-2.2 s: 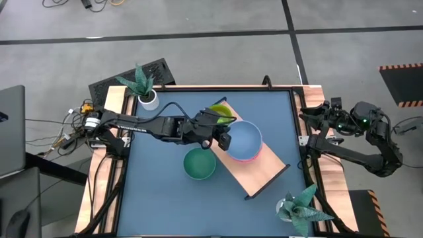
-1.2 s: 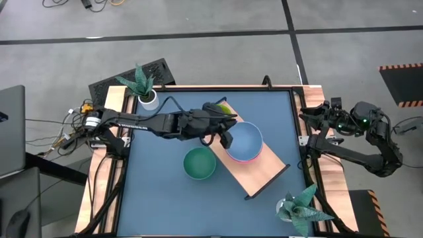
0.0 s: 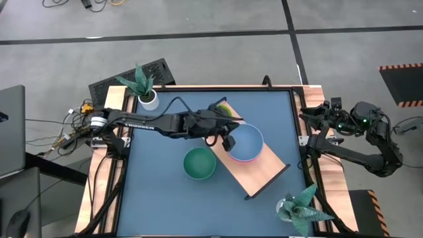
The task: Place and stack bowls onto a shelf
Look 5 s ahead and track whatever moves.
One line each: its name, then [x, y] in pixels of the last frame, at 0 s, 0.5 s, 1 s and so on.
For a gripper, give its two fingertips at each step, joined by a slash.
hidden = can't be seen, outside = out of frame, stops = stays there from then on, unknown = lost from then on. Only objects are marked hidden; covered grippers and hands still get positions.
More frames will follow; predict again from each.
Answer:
dark green bowl: [200, 163] [200, 163] [200, 163] [200, 163] [200, 163] [200, 163] [200, 163] [200, 163] [200, 166] [203, 179] [212, 172]
robot's left gripper: [239, 124]/[239, 124] [244, 126]/[244, 126] [225, 151]/[226, 153] [192, 171]/[195, 175] [182, 168]/[189, 176] [178, 159]/[187, 165] [180, 155]/[188, 160] [183, 155]/[192, 160] [186, 159]/[186, 159] [187, 169]/[187, 169] [204, 170]/[204, 170]

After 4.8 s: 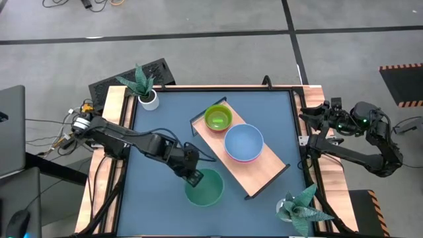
dark green bowl: [204, 187] [224, 150] [231, 139] [235, 136] [239, 133] [242, 136] [243, 140] stops
robot's left gripper: [194, 176]/[194, 176] [213, 144]/[213, 144] [225, 121]/[225, 121] [229, 124]/[229, 124] [226, 126]/[226, 126] [229, 127]/[229, 127] [230, 126]/[233, 127] [233, 115]/[239, 120] [242, 127]/[245, 132] [241, 132]/[243, 136] [240, 130]/[243, 135]

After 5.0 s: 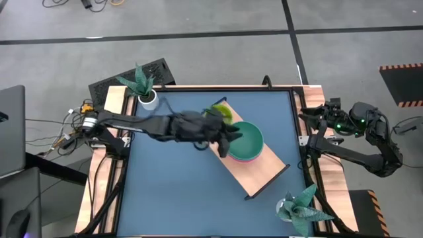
robot's left gripper: [240, 130]/[243, 135] [208, 122]/[210, 127] [174, 114]/[176, 120] [161, 128]/[161, 133] [161, 133]/[160, 137] [162, 135]/[161, 140] [164, 138]/[164, 143] [166, 141]/[166, 145] [164, 147]/[163, 151] [165, 145]/[164, 149] [164, 142]/[164, 147]
robot's right gripper: [299, 115]/[301, 110] [302, 115]/[301, 108] [322, 111]/[319, 102] [307, 116]/[305, 108] [287, 122]/[288, 114] [278, 118]/[279, 112] [269, 120]/[272, 114] [266, 123]/[269, 116] [266, 125]/[268, 118] stops

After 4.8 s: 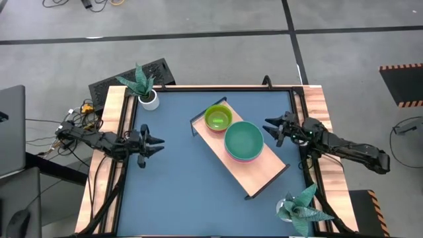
robot's left gripper: [164, 142]/[164, 147] [164, 140]/[164, 145] [163, 152]/[161, 158] stops
robot's right gripper: [263, 127]/[266, 120] [264, 125]/[266, 118] [263, 137]/[263, 128] stops

